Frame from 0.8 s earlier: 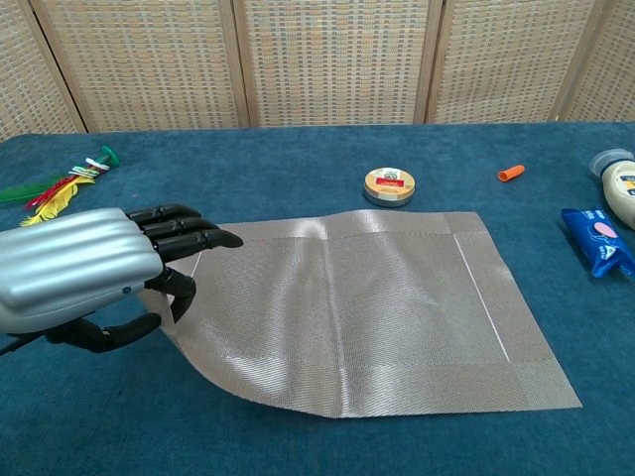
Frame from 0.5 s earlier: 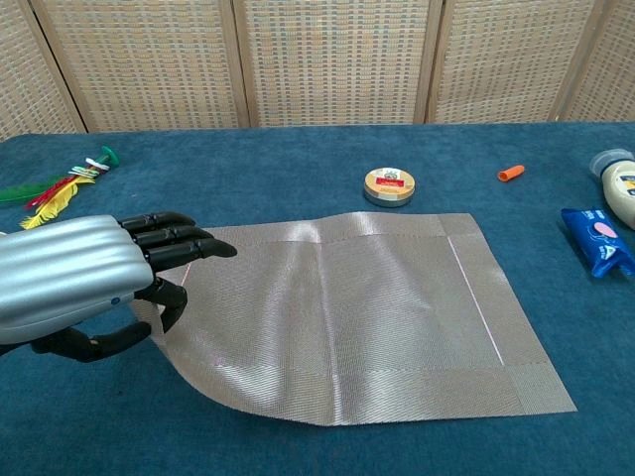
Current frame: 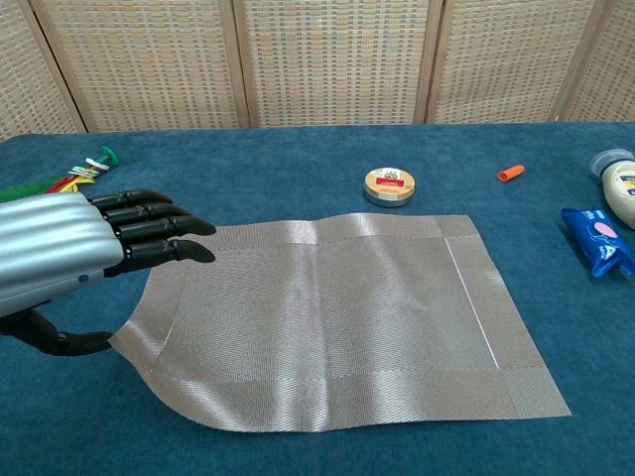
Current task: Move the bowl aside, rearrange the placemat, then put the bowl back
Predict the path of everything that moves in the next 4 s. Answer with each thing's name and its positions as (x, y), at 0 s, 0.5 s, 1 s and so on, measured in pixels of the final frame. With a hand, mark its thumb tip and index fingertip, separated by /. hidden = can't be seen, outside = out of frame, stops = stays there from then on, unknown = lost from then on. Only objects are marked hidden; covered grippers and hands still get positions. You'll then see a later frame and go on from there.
cream bowl: hidden (0, 267) (0, 267) (0, 266) (0, 265) (0, 260) (3, 226) (134, 207) (265, 238)
five-fingered robot hand: (110, 339)/(212, 258) (7, 294)/(93, 201) (0, 288)/(4, 197) outside outside outside outside (102, 246)/(105, 238) (226, 272)/(231, 264)

